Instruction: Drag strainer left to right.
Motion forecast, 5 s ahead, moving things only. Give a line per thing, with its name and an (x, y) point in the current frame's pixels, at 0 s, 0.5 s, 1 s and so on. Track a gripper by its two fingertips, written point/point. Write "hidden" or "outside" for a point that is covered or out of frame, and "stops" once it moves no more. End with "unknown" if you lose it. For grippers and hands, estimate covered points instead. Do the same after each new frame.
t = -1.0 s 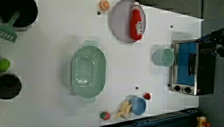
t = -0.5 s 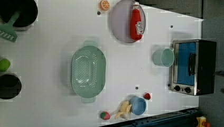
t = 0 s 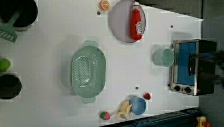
green oval strainer: (89, 72) (89, 72) (89, 72) (89, 72) (89, 72) (91, 72) (94, 72) (106, 69) (121, 65) (131, 67) (140, 68)
black robot gripper: (194, 56)/(198, 75) (123, 72)/(134, 89) (100, 67)/(107, 87) (93, 64)/(97, 82) (91, 64)/(94, 81) (92, 62)/(94, 78) (96, 62)/(98, 78) (109, 60)/(110, 76) (125, 56)/(125, 71) (133, 57)/(134, 72) (141, 59)/(143, 73)

